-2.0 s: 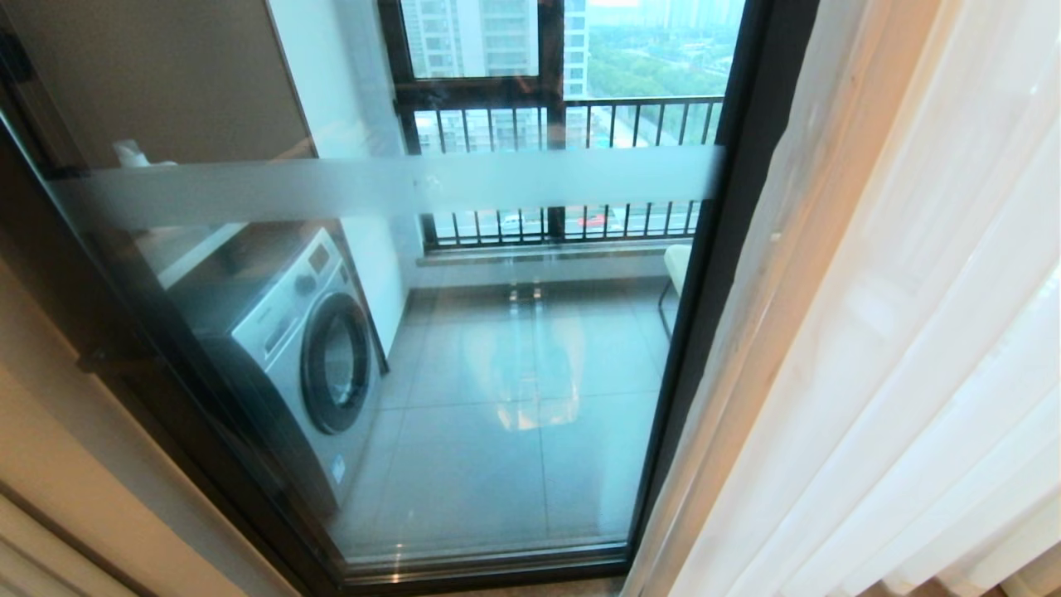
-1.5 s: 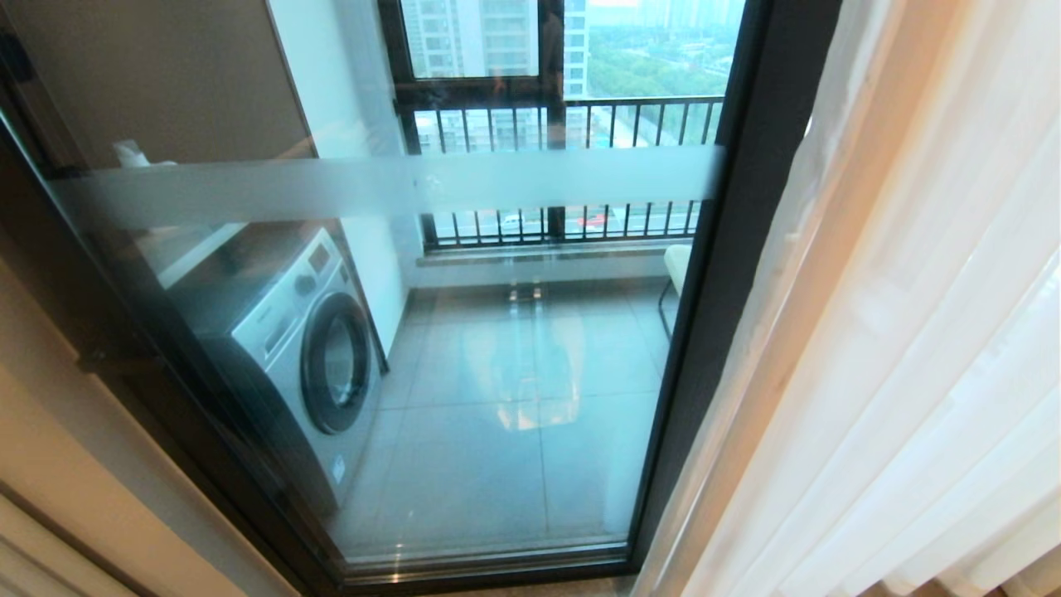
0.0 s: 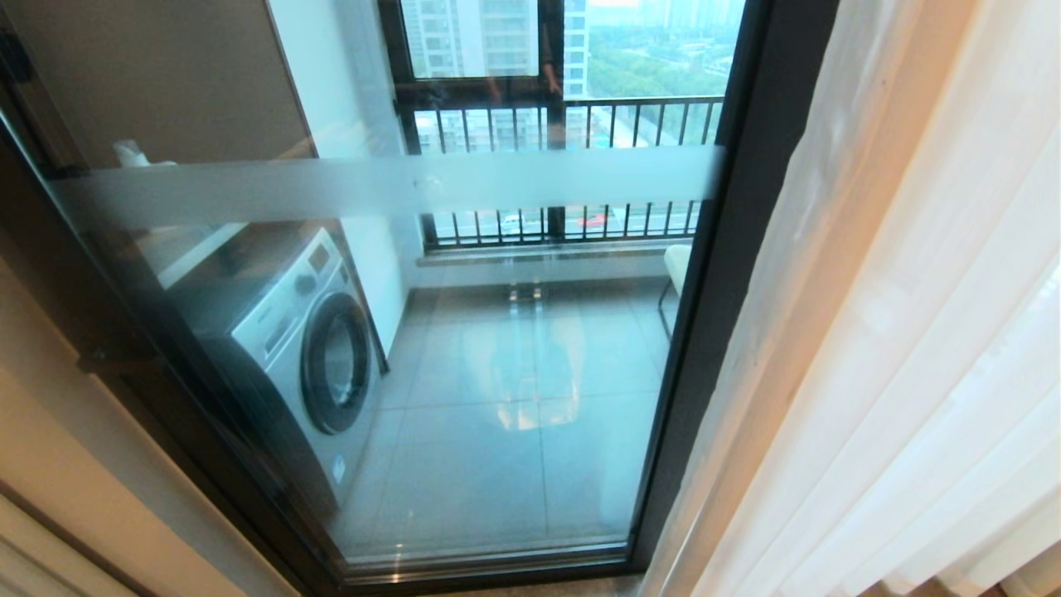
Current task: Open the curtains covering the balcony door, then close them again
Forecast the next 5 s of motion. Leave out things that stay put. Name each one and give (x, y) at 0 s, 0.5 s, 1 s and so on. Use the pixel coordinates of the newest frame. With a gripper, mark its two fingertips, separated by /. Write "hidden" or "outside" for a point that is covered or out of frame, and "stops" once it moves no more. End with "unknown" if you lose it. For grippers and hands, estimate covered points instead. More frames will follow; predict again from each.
sheer white curtain: (41, 561) (41, 561) (61, 525) (82, 486) (103, 448) stops
sheer white curtain: (900, 327) (900, 327) (926, 384) (954, 445) (981, 506) stops

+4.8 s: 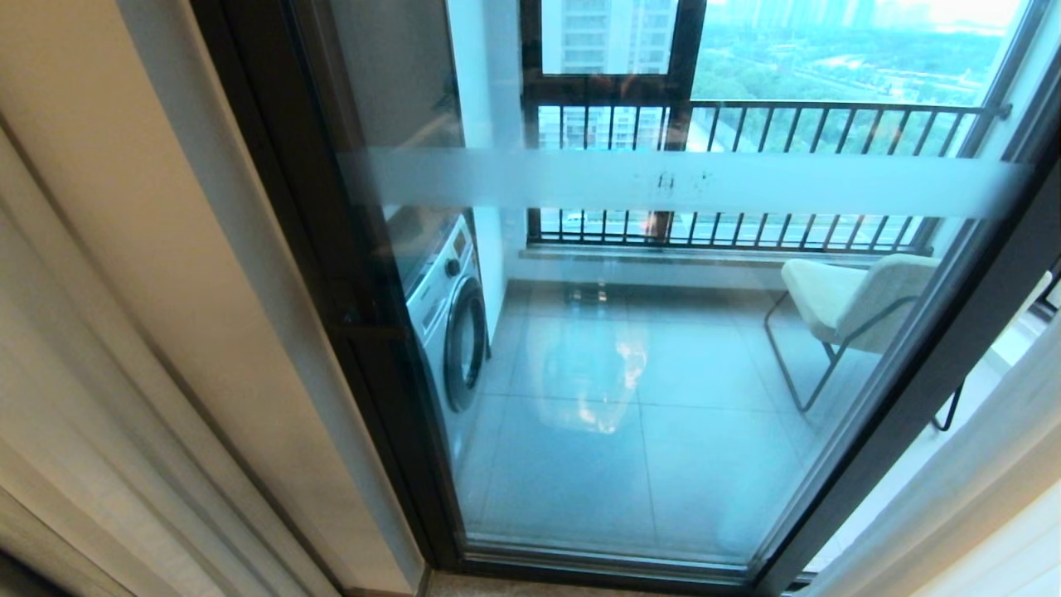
robot's left gripper: outside outside outside outside outside outside outside outside outside/(18, 247) outside/(18, 196) outside

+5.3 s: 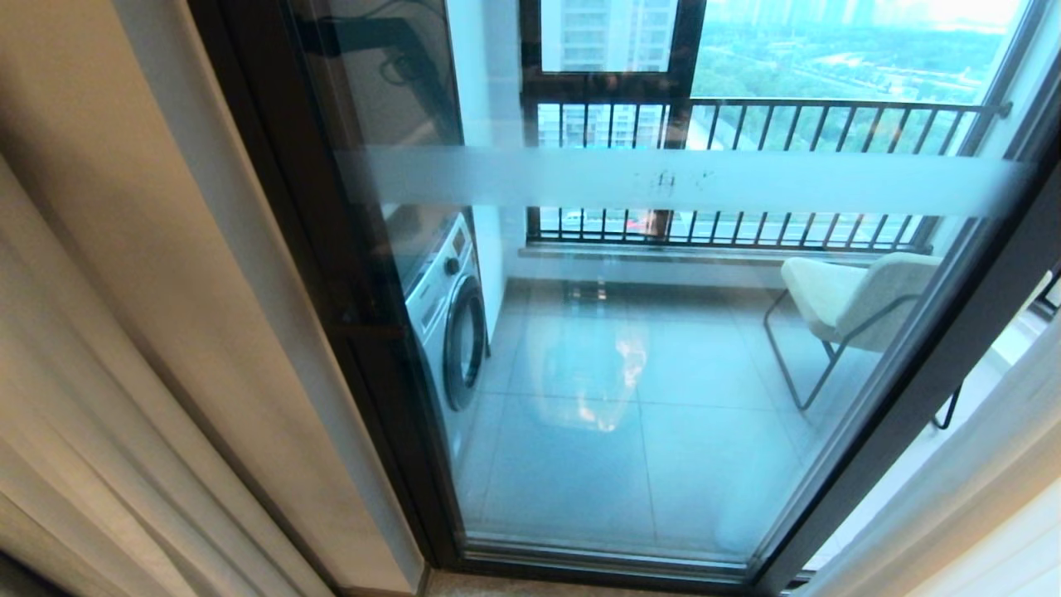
sheer white curtain: (104, 449) (104, 450) (103, 450) (104, 446) (108, 437) (112, 428) (136, 395) (161, 367) (165, 366) (153, 372) (143, 381)
robot's left gripper: outside outside outside outside outside outside (70, 46)/(74, 44) (153, 40)/(157, 39) (150, 37)/(154, 35) (119, 50)/(123, 48) (96, 77)/(100, 75)

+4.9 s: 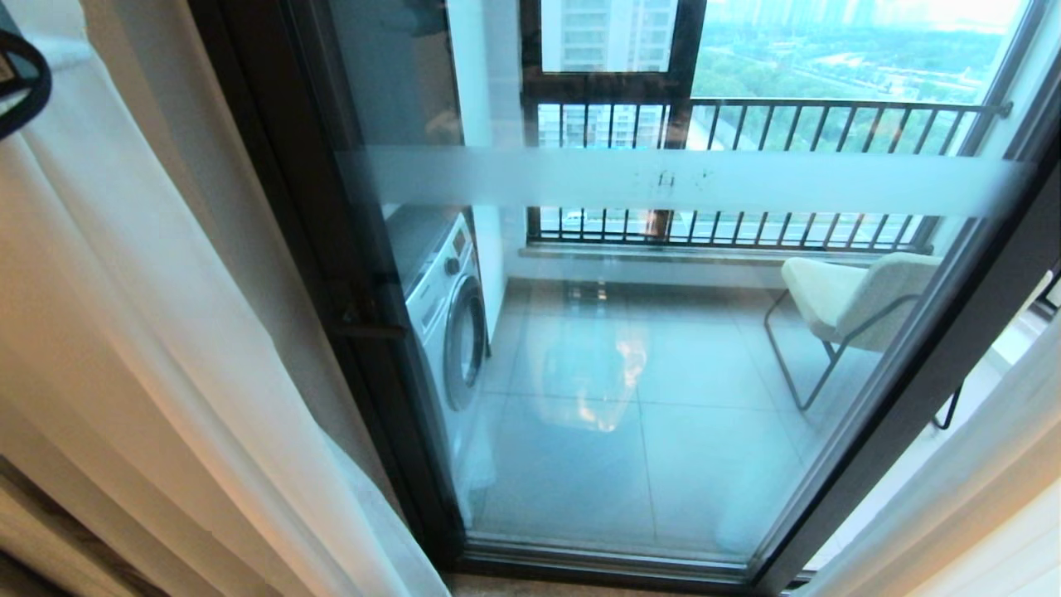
sheer white curtain: (985, 509) (985, 509) (985, 509) (973, 483) (961, 456) (940, 391) (914, 346) (879, 324) (832, 307) (781, 297) (727, 286)

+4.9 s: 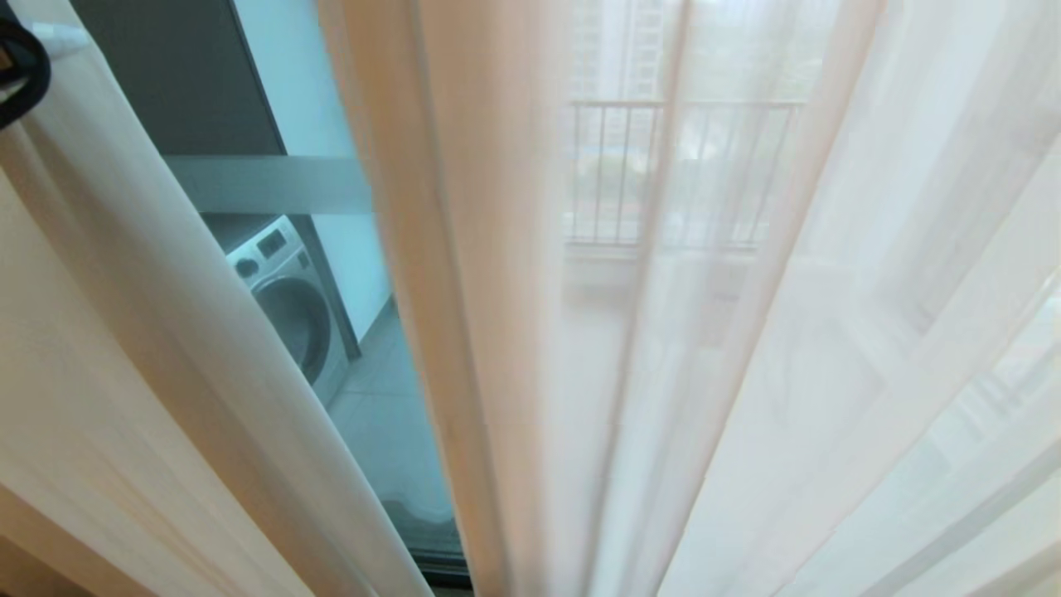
sheer white curtain: (152, 368) (157, 370) (157, 366) (151, 369) (163, 356) (185, 336) (234, 318) (291, 306) (346, 298) (405, 292) (420, 290)
sheer white curtain: (729, 287) (713, 284) (713, 284) (710, 284) (709, 284) (709, 284) (714, 286) (723, 290) (735, 294) (755, 297) (763, 298)
robot's left gripper: (103, 69)/(108, 68) (104, 67)/(108, 65) (100, 52)/(104, 50) (63, 11)/(67, 9) outside outside outside outside outside outside outside

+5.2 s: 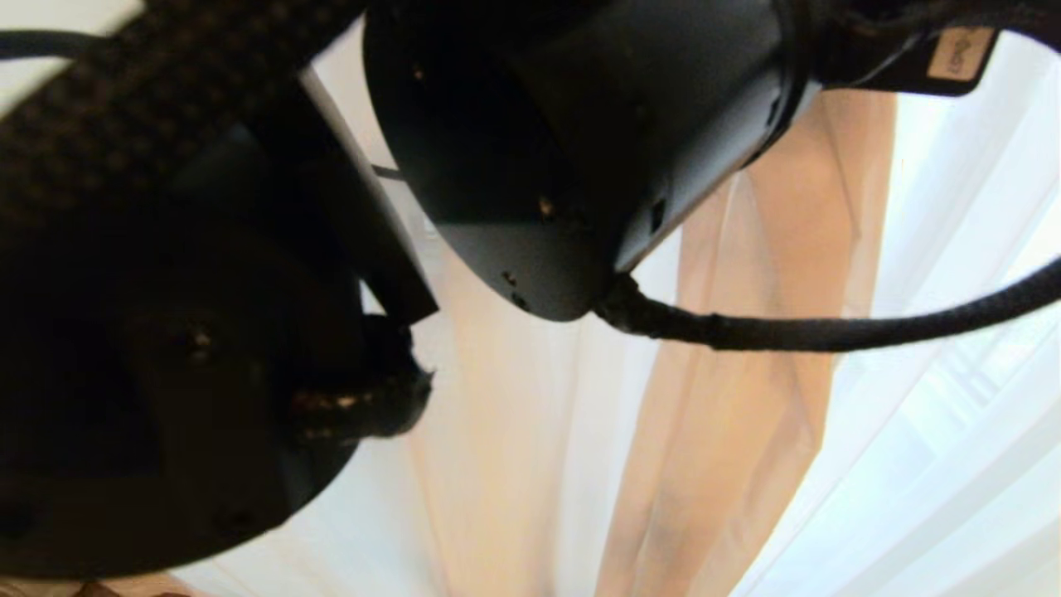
sheer white curtain: (418, 290) (371, 294) (325, 298) (373, 293) (477, 292) (514, 298) (493, 298) (407, 296) (323, 299) (291, 302) (287, 303)
sheer white curtain: (763, 298) (755, 298) (747, 298) (763, 300) (800, 307) (812, 307) hidden (785, 301) (758, 298) (745, 298) (743, 298)

